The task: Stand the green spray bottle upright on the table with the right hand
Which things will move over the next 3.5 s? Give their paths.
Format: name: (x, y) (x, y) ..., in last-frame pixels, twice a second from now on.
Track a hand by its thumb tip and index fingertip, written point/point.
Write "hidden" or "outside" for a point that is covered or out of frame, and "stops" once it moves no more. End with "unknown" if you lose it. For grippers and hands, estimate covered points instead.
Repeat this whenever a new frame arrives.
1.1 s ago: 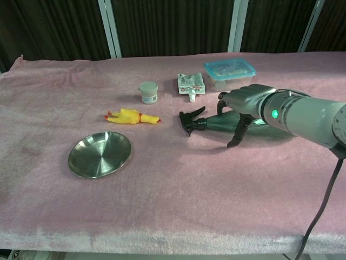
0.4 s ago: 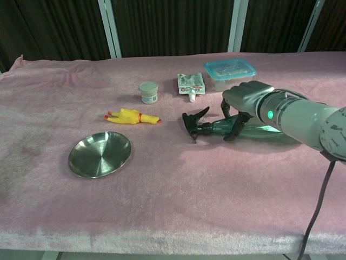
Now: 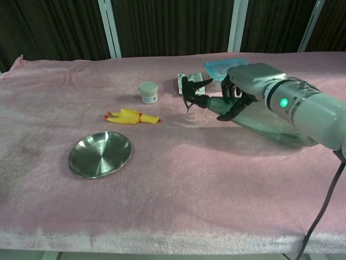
green spray bottle: (257, 114) (259, 87) (262, 86) (260, 84) (258, 82) (254, 82) (245, 82) (243, 82)
five-fingered robot hand: (218, 119)/(228, 102) (230, 66)/(244, 49) (265, 59)/(278, 45) (263, 55)/(270, 44) (259, 56)/(262, 44) (260, 66)/(266, 43) (271, 86)/(274, 42) outside

